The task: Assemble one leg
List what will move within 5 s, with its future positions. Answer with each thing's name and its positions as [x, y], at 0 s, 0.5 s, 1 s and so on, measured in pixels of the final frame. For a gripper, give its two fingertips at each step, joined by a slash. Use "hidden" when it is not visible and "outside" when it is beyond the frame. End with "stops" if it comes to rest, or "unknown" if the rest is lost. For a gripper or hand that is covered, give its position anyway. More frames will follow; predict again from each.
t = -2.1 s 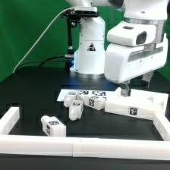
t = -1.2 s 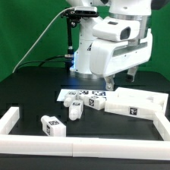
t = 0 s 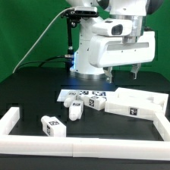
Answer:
white square tabletop: [137, 104] [137, 104] [137, 104] [137, 104] [137, 104] [137, 104] [137, 104] [137, 104] [137, 104] [134, 99] [132, 94]
gripper: [112, 82]/[130, 79] [113, 78]/[130, 75] [109, 82]/[130, 81] [104, 84]/[126, 82] [100, 84]/[123, 84] [103, 86]/[123, 89] [104, 89]/[124, 92] [105, 98]/[125, 101] [108, 100]/[121, 101] [114, 100]/[115, 101] [108, 84]/[110, 84]

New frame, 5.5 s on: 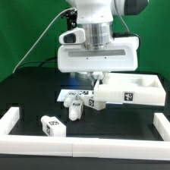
white square tabletop: [130, 90] [131, 95] [131, 101] [128, 104] [127, 117] [129, 124] [129, 126] [128, 127] stops
gripper: [97, 86]/[99, 86] [98, 94]/[100, 94] [94, 98]/[96, 98] [93, 102]/[96, 101] [89, 114]/[91, 114] [91, 123]/[93, 122] [90, 124]/[93, 124] [91, 128]/[93, 128] [89, 128]/[94, 128] [79, 109]/[106, 110] [83, 91]/[111, 92]

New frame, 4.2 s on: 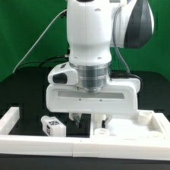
gripper: [83, 127]/[100, 128] [82, 94]/[110, 94] [84, 92]/[112, 92] [106, 84]/[131, 85] [105, 88]/[126, 85] [97, 94]/[114, 90] [95, 93]/[112, 88] [101, 91]/[117, 88] [94, 96]/[110, 91] [93, 97]/[109, 92] [89, 101]/[106, 97]

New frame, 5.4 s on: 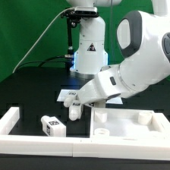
white table leg with tags: [93, 101] [96, 99] [123, 85] [125, 84] [147, 78] [144, 82] [139, 85] [134, 89] [145, 89] [152, 91] [153, 100]
gripper: [91, 102]/[105, 99] [95, 101]/[102, 99] [122, 82]/[130, 81] [122, 81]/[131, 81] [143, 73]/[152, 73] [139, 74]/[148, 75] [136, 75]/[146, 77] [128, 79]/[139, 81] [141, 81]/[153, 80] [145, 82]/[157, 81] [148, 93]/[160, 91]

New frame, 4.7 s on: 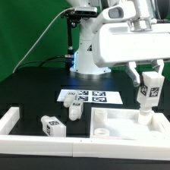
white table leg with tags: [150, 92] [155, 105] [158, 112] [158, 116] [160, 118] [160, 118] [160, 119] [160, 119] [161, 119] [162, 119] [162, 120]
gripper: [142, 85]/[154, 84] [150, 96]/[162, 94] [148, 104]/[160, 103] [149, 108]/[161, 106] [152, 111]/[163, 109] [152, 111]/[163, 109] [145, 113]/[168, 109] [145, 113]/outside [157, 109]/outside [156, 109]/outside [143, 108]/outside

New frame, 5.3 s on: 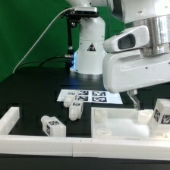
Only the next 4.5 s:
white table leg with tags: [162, 120] [160, 119] [157, 118] [155, 119] [157, 119] [160, 119] [161, 120] [162, 120] [160, 120] [159, 120]
gripper: [143, 109]/outside [140, 118]/outside [149, 116]/[164, 114] [147, 113]/[161, 115] [149, 112]/[157, 115] [160, 111]/[166, 115] [155, 108]/[168, 115] [151, 107]/outside [148, 111]/outside [153, 111]/[167, 113]

